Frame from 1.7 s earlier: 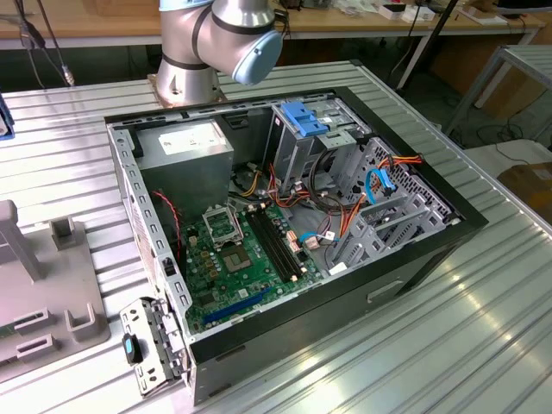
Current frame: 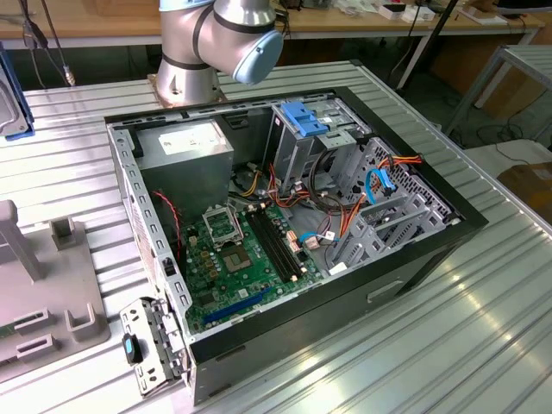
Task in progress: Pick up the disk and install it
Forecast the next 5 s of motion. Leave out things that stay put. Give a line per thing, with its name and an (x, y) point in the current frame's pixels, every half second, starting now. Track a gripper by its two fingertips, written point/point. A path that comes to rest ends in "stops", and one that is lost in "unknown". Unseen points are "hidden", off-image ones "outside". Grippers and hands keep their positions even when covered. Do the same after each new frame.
hard disk in blue caddy: (10, 98) (13, 93) (15, 88) (17, 83) (20, 78) (22, 75) (24, 73) (26, 72) (28, 71) stops

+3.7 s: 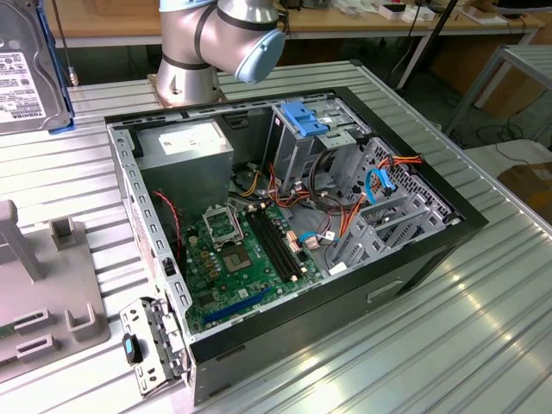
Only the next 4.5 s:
hard disk in blue caddy: (27, 72) (29, 71) (31, 70) (32, 69) (34, 69) (34, 68) (35, 67) (38, 66) (44, 65) (52, 63)
gripper: outside outside outside outside outside outside outside outside outside (0, 15)/(2, 31)

